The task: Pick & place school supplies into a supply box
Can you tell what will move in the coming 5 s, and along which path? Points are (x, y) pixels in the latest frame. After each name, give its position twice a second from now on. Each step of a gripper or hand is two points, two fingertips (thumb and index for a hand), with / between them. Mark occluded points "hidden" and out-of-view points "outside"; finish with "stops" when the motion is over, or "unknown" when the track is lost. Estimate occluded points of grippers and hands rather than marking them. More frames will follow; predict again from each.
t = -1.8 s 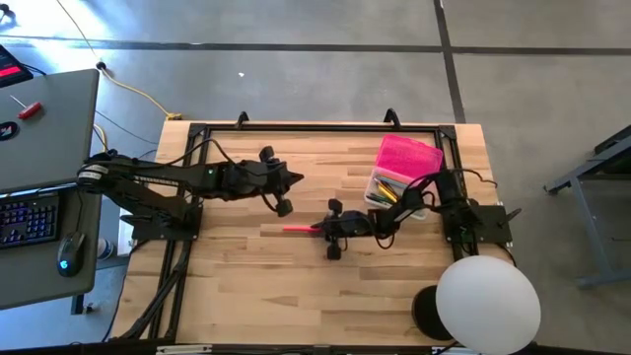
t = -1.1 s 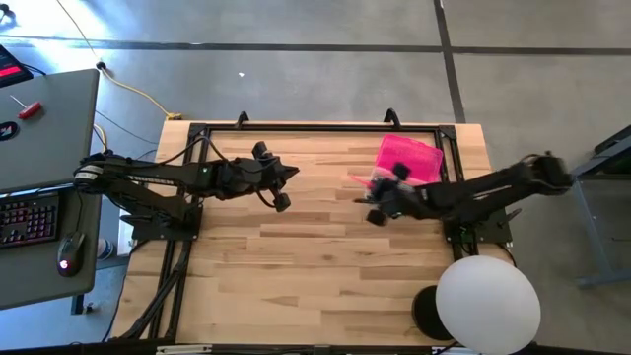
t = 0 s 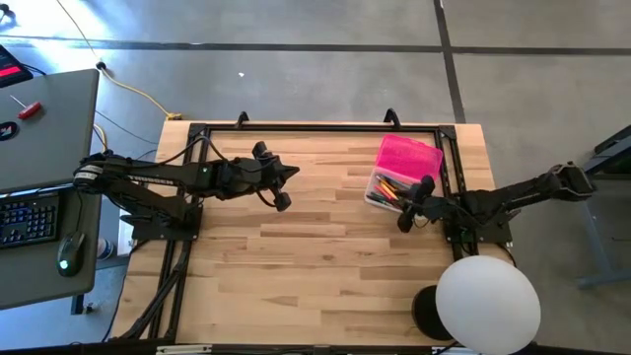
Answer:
pink marker: (391, 193) (391, 193) (387, 196) (367, 206) (355, 214) (346, 220) (340, 224) (340, 224) (339, 224) (335, 223) (330, 222)
supply box with pink lid: (403, 177) (403, 177) (401, 178) (383, 185) (369, 190) (356, 195) (349, 198) (349, 198) (348, 198) (346, 197) (342, 195)
robot's left gripper: (298, 168)/(299, 169) (299, 167)/(299, 169) (298, 167)/(300, 169) (298, 167)/(299, 169) (298, 166)/(298, 167) (294, 163)/(295, 165) (287, 166)/(287, 167) (304, 169)/(304, 169) (318, 165)/(318, 165) stops
robot's right gripper: (391, 199)/(394, 194) (386, 193)/(386, 192) (373, 197)/(373, 197) (347, 203)/(347, 203) (320, 223)/(320, 223) (328, 223)/(328, 223) (368, 179)/(368, 179) (388, 176)/(388, 176) (382, 169)/(382, 169) (375, 166)/(375, 166) (376, 168)/(376, 168)

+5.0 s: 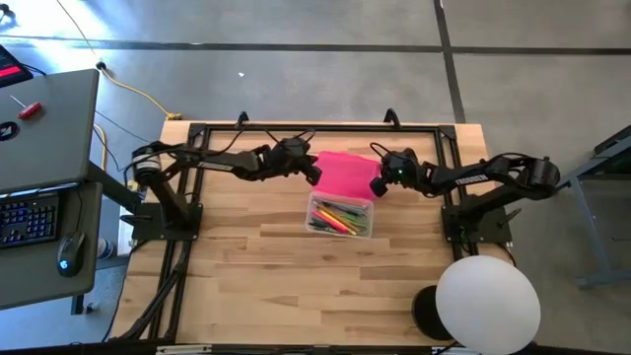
pink marker: (330, 222) (328, 234) (312, 244) (299, 248) (299, 248) (298, 248) (294, 249) (289, 254) (276, 263) stops
supply box with pink lid: (342, 195) (337, 204) (326, 218) (322, 232) (323, 232) (323, 232) (319, 233) (314, 237) (302, 245) stops
wheeled office chair: hidden (621, 5) (577, 7) (519, 10) (458, 11) (396, 11) (326, 10) (267, 9) (221, 7) (190, 5) (170, 4)
robot's left gripper: (318, 160)/(318, 160) (309, 170)/(309, 170) (303, 180)/(303, 180) (303, 188)/(304, 189) (307, 224)/(307, 224) (295, 263)/(295, 264) (291, 269)/(291, 269) (292, 266)/(292, 267) (296, 251)/(296, 251) (294, 250)/(294, 250) (293, 247)/(293, 247)
robot's right gripper: (376, 168)/(376, 168) (369, 172)/(369, 172) (363, 188)/(363, 188) (352, 203)/(352, 203) (365, 199)/(365, 199) (367, 214)/(367, 214) (361, 215)/(361, 215) (354, 218)/(354, 218) (348, 227)/(348, 227) (358, 224)/(358, 224) (356, 220)/(356, 220)

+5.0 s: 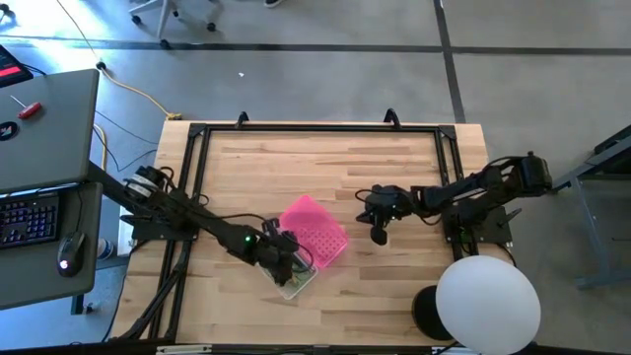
supply box with pink lid: (300, 247) (304, 242) (306, 237) (306, 234) (298, 238) (290, 242) (287, 243) (288, 245) (319, 243) (332, 239) (333, 235)
wheeled office chair: (170, 4) (164, 4) (163, 4) (163, 4) (162, 4) (159, 4) (157, 4) (159, 4) (167, 4) (172, 5) (173, 5)
robot's left gripper: (293, 247)/(293, 247) (299, 238)/(299, 238) (298, 236)/(298, 237) (301, 232)/(301, 233) (285, 207)/(285, 207) (281, 188)/(282, 188) (271, 182)/(271, 183) (270, 185)/(270, 185) (256, 183)/(256, 183) (277, 194)/(277, 195) (309, 206)/(309, 206)
robot's right gripper: (356, 220)/(356, 220) (346, 227)/(346, 227) (337, 225)/(337, 225) (333, 220)/(333, 220) (322, 228)/(322, 228) (297, 241)/(297, 241) (285, 243)/(285, 243) (286, 251)/(286, 251) (319, 247)/(319, 247) (345, 251)/(345, 251) (348, 257)/(348, 257)

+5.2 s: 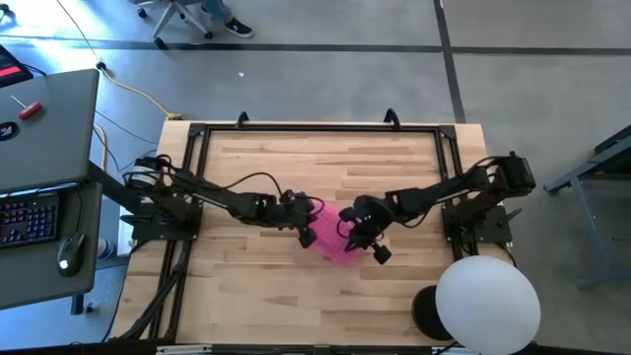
supply box with pink lid: (333, 234) (323, 221) stops
robot's left gripper: (317, 218)/(317, 218) (312, 224)/(312, 224) (312, 215)/(312, 215) (312, 214)/(312, 214) (259, 180)/(259, 181) (249, 207)/(248, 209) (229, 196)/(229, 199) (244, 210)/(244, 211) (248, 212)/(247, 217) stops
robot's right gripper: (348, 249)/(348, 249) (351, 219)/(351, 219) (351, 224)/(351, 224) (351, 223)/(351, 223) (383, 205)/(383, 205) (401, 208)/(401, 208) (407, 208)/(407, 208) (401, 207)/(401, 207) (400, 181)/(400, 181) stops

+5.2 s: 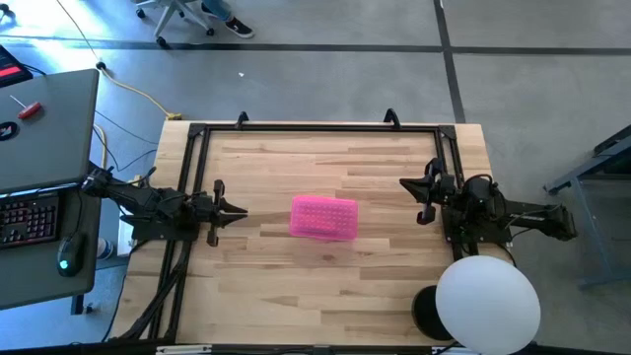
gloved human hand: outside outside outside outside outside outside (16, 272)/(36, 260) (36, 260)/(51, 245) (52, 251)/(66, 235) (54, 250)/(71, 235) (55, 250)/(74, 235)

